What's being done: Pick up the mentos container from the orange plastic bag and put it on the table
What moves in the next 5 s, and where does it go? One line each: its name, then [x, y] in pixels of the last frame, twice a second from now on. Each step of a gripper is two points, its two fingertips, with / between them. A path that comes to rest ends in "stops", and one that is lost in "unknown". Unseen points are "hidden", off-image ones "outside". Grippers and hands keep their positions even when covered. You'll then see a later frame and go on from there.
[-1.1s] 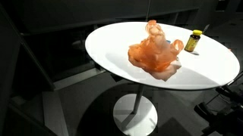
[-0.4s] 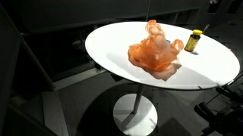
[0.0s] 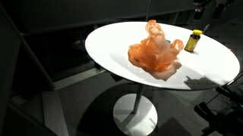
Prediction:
blue and white mentos container: [164, 47] [164, 47] [164, 47] [164, 47] [164, 47] [164, 47] [164, 47] [164, 47] [164, 42] [170, 28] [182, 22]
gripper: [214, 20]/[198, 20] [194, 28]/[180, 31] [180, 34]/[168, 37] [176, 38]/[160, 40] [172, 41]/[155, 42] [175, 46]/[158, 47] [175, 45]/[157, 46] [172, 48]/[156, 48] [169, 46]/[157, 46] [174, 31]/[162, 31] [188, 26]/[175, 26]

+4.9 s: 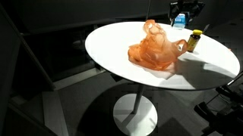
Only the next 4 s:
blue and white mentos container: [179, 22] [189, 22] [199, 25] [206, 33] [212, 39] [218, 45] [229, 52] stops
brown bottle with yellow cap: [193, 41] [193, 41] [193, 41] [194, 42] [195, 43] [196, 44] stops
gripper: [184, 26]/[172, 26] [194, 26]/[182, 26] [203, 29]/[191, 29] [211, 37]/[198, 38] [215, 44]/[201, 45] [220, 43]/[200, 45] [220, 36]/[199, 37] [212, 30]/[192, 31] [213, 21]/[196, 22]

